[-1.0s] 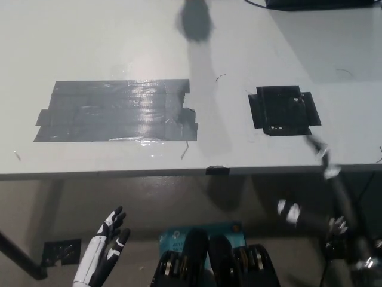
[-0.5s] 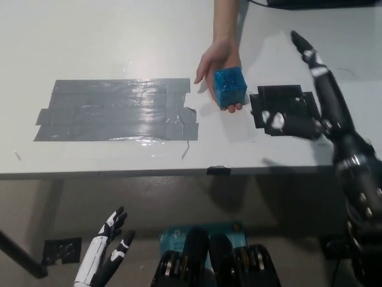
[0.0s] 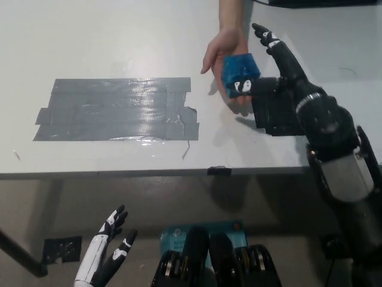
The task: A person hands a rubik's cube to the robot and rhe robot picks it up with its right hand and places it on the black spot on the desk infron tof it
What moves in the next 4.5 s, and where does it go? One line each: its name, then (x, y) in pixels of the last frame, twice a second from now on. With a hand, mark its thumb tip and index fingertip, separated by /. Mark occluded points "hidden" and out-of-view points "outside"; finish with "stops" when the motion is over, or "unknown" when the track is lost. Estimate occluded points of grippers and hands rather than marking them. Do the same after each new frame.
blue cube: (241, 75) (248, 68) (252, 59) (263, 54) (300, 59) (295, 88) (298, 96) (298, 99) (297, 99) (291, 100)
left robot hand: (135, 230)/(124, 205) (137, 225)/(125, 201) (139, 221)/(126, 197) (140, 219)/(126, 194) (141, 218)/(125, 193) (140, 218)/(126, 193) (140, 217)/(126, 193) (142, 214)/(127, 189) (140, 215)/(127, 191) (134, 219)/(126, 198)
right robot hand: (227, 87)/(253, 25) (218, 77)/(248, 28) (224, 55)/(244, 35) (233, 48)/(266, 13) (273, 50)/(303, 22) (277, 90)/(303, 56) (279, 55)/(315, 16) (286, 44)/(331, 0) (290, 123)/(326, 32) (279, 230)/(305, 158)
human hand: (202, 73)/(235, 112) (226, 69)/(250, 100) (226, 57)/(254, 95) (224, 51)/(240, 103) outside outside outside outside outside outside

